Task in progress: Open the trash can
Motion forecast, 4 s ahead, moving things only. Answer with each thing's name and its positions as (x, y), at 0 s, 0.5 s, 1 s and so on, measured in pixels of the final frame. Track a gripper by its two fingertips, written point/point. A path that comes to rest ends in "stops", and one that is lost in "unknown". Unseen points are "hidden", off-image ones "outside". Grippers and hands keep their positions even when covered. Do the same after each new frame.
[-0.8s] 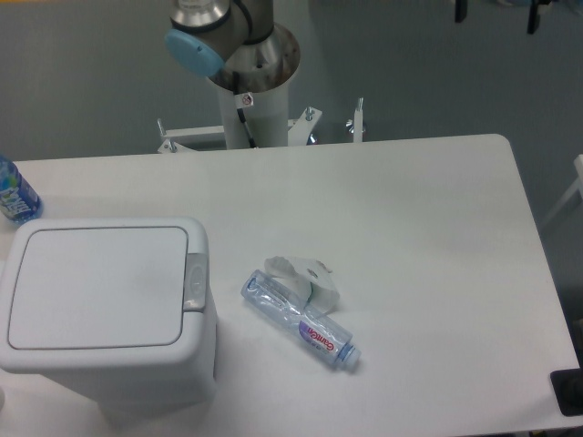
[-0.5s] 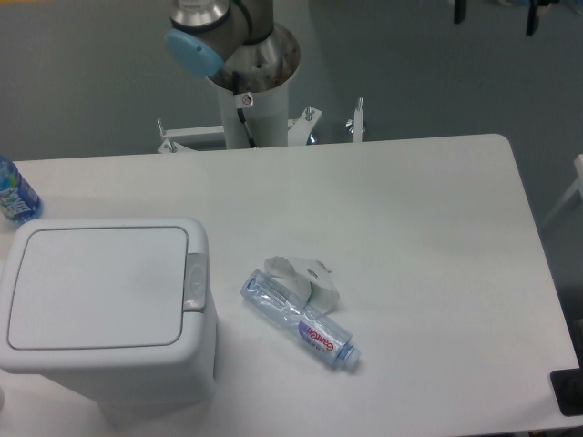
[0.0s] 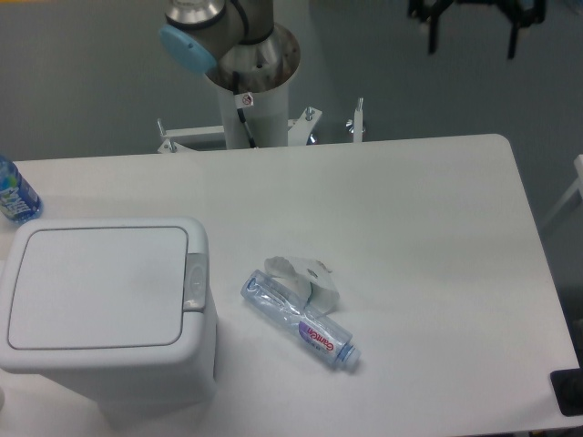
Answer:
white trash can lid: (98, 287) (98, 287) (98, 287) (98, 287) (98, 287) (98, 287) (98, 287) (56, 270) (13, 253)
gripper: (514, 48)/(440, 45) (388, 151)/(315, 155) (290, 228)/(221, 230) (267, 261)/(199, 263) (265, 277)/(198, 280) (266, 278)/(199, 282) (267, 280)/(200, 284) (267, 283)/(201, 287) (401, 245)/(321, 256)

